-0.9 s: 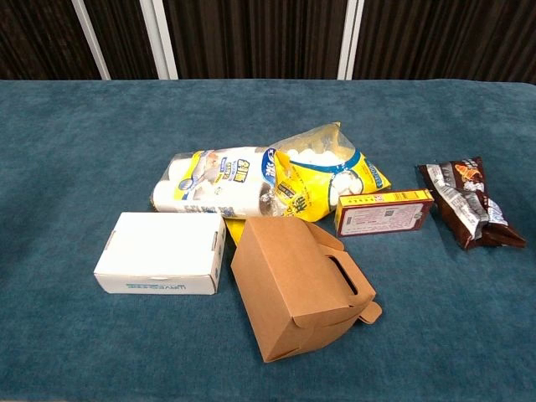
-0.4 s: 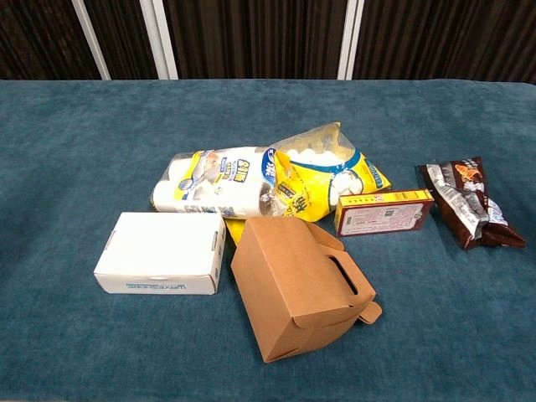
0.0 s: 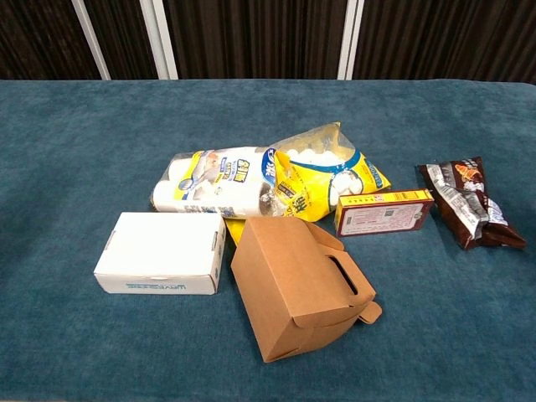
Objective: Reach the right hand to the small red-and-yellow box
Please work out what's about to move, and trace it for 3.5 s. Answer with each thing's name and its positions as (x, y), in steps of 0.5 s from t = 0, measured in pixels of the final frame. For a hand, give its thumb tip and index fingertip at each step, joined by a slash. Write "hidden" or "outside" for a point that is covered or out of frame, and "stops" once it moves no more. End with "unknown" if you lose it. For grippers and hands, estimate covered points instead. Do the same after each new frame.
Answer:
small red-and-yellow box: (384, 213) (384, 213) (384, 213) (384, 213) (384, 213) (381, 209) (383, 209) (383, 193)
right robot hand: outside outside (435, 213)/(389, 135) (407, 225)/(368, 155) (392, 223)/(361, 168) (383, 207)/(365, 178) (383, 213)/(368, 187) (382, 195)/(370, 168)

